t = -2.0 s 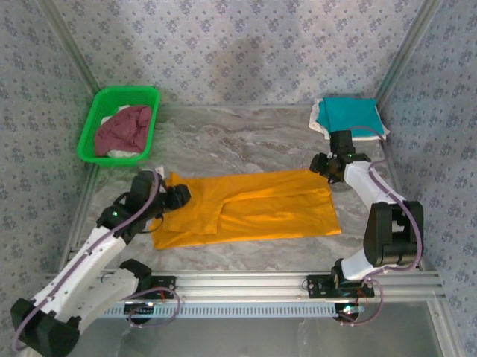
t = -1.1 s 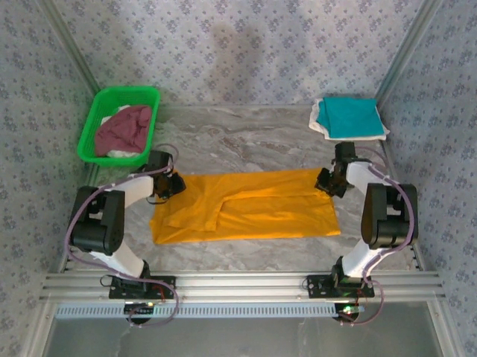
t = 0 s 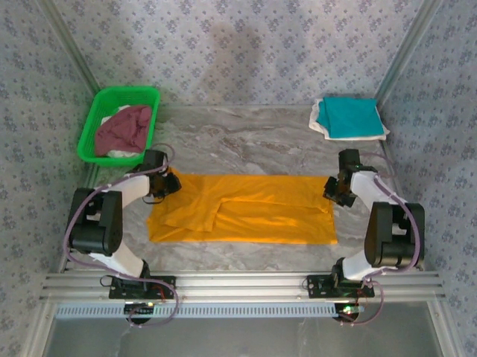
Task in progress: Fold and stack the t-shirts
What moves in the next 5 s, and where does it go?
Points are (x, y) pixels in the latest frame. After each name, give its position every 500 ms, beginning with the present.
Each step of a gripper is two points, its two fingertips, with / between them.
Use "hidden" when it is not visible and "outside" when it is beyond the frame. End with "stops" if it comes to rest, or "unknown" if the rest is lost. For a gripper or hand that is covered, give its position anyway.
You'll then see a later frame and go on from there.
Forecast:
orange t-shirt: (241, 208) (241, 208) (241, 208) (241, 208) (241, 208) (241, 209) (241, 209) (241, 210) (244, 201) (255, 180) (259, 176)
robot's left gripper: (172, 188)/(177, 186) (170, 187)/(176, 184) (170, 187)/(176, 184) (169, 186)/(175, 184) (169, 187)/(175, 185) (170, 187)/(175, 184) (168, 188)/(177, 184) (177, 184)/(186, 180) (185, 191)/(190, 188) (210, 135)/(216, 133) (201, 144)/(207, 142)
robot's right gripper: (328, 197)/(334, 200) (322, 199)/(330, 204) (324, 206)/(326, 207) (329, 207)/(330, 207) (325, 206)/(328, 207) (330, 205)/(331, 205) (331, 206)/(336, 209) (308, 177)/(319, 180) (296, 158)/(307, 160) (304, 160)/(316, 166) (288, 161)/(300, 164)

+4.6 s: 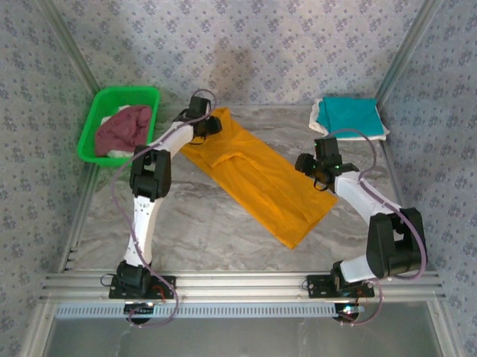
orange t-shirt: (258, 176) (259, 176) (260, 176) (258, 177) (248, 178) (248, 178) (248, 177) (248, 173) stops
robot's left gripper: (212, 129)/(218, 127) (205, 152)/(211, 150) (205, 152)/(210, 150) (215, 138)/(220, 136) (217, 133)/(223, 131) (210, 127)/(213, 126) (215, 128)/(215, 128) (224, 117)/(224, 117) (219, 104)/(223, 103) (201, 150)/(215, 149) (209, 224)/(220, 223)
robot's right gripper: (301, 163)/(313, 168) (286, 162)/(297, 165) (282, 174)/(294, 176) (276, 193)/(288, 196) (262, 196)/(274, 201) (268, 154)/(280, 157) (276, 154)/(289, 158) (285, 154)/(298, 158) (281, 146)/(294, 149) (273, 187)/(288, 186) (283, 209)/(300, 211)

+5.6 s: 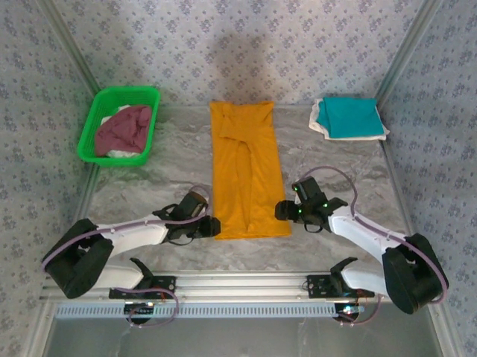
orange t-shirt: (248, 172) (248, 172) (245, 175) (242, 174) (240, 162) (239, 153) (239, 152) (239, 150) (238, 154) (236, 164) (236, 164)
robot's left gripper: (212, 230)/(219, 229) (215, 230)/(216, 229) (215, 228)/(215, 228) (203, 241)/(203, 241) (198, 193)/(198, 193) (203, 158)/(203, 158) (196, 132)/(203, 129) (213, 172)/(217, 171) (215, 183)/(219, 183) (205, 199)/(212, 197) (186, 181)/(197, 176)
robot's right gripper: (278, 212)/(295, 214) (274, 224)/(290, 226) (280, 229)/(283, 229) (278, 241)/(278, 241) (277, 194)/(277, 194) (271, 158)/(271, 158) (270, 130)/(278, 132) (254, 178)/(260, 179) (257, 188)/(261, 189) (254, 204)/(259, 204) (265, 177)/(276, 180)

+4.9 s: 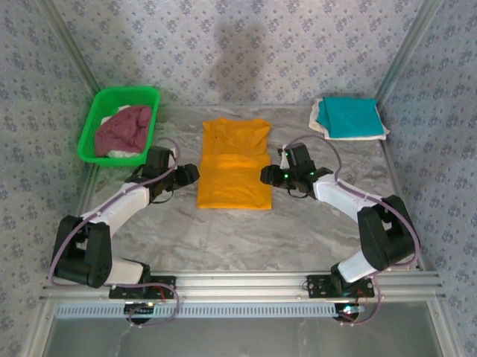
orange t-shirt: (236, 164) (236, 164) (236, 164) (237, 164) (237, 164) (235, 165) (230, 169) (226, 176) (222, 175) (220, 164) (221, 161)
robot's left gripper: (186, 178)/(197, 173) (192, 200)/(204, 196) (197, 202)/(207, 198) (203, 202)/(207, 200) (206, 202)/(206, 202) (206, 202)/(206, 202) (201, 212)/(201, 212) (194, 233)/(194, 233) (186, 184)/(186, 184) (185, 162)/(185, 162) (189, 159)/(189, 159)
robot's right gripper: (262, 176)/(272, 179) (268, 182)/(280, 184) (271, 185)/(283, 188) (271, 185)/(283, 188) (269, 198)/(281, 201) (270, 206)/(275, 207) (271, 211)/(271, 211) (271, 231)/(271, 231) (262, 180)/(263, 180) (257, 150)/(257, 150) (261, 151)/(261, 151)

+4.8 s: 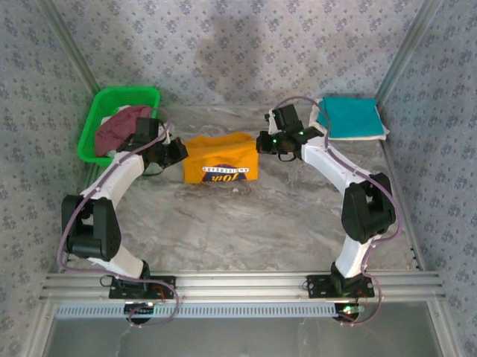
orange t-shirt: (221, 158) (221, 166) (218, 170) (216, 165) (213, 159) (212, 159) (212, 159) (217, 164) (222, 169) stops
robot's left gripper: (186, 154)/(186, 154) (193, 186)/(193, 186) (189, 182)/(189, 182) (184, 167)/(184, 167) (176, 151)/(176, 151) (166, 139)/(178, 133) (190, 170)/(200, 167) (198, 175)/(209, 172) (204, 179)/(215, 177) stops
robot's right gripper: (258, 145)/(259, 146) (265, 180)/(265, 180) (261, 173)/(261, 173) (255, 145)/(256, 145) (244, 129)/(244, 129) (238, 128)/(246, 129) (223, 152)/(227, 152) (238, 170)/(241, 171) (251, 155)/(262, 157) (250, 170)/(262, 173) (244, 171)/(249, 172)

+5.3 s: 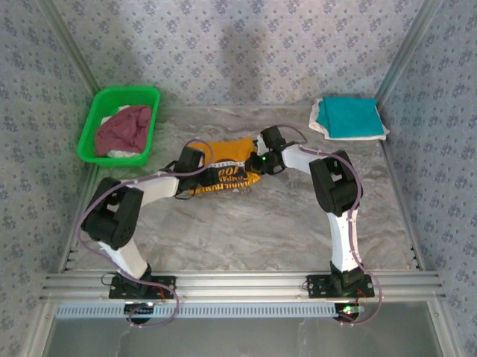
orange t-shirt: (224, 166) (254, 148) (298, 121) (325, 110) (339, 106) (343, 111) stops
robot's left gripper: (201, 178)/(214, 176) (193, 163)/(211, 162) (194, 165)/(213, 165) (192, 166)/(211, 167) (191, 168)/(210, 170) (188, 164)/(208, 165) (152, 164)/(177, 158) (131, 177)/(158, 172) (133, 176)/(160, 174) (130, 168)/(155, 164) (134, 171)/(159, 168)
robot's right gripper: (246, 170)/(248, 170) (278, 144)/(279, 144) (318, 100)/(320, 100) (345, 91)/(347, 90) (361, 94)/(363, 93) (370, 105)/(388, 101) (352, 112)/(375, 113) (307, 168)/(330, 163) (320, 171)/(343, 172) stops

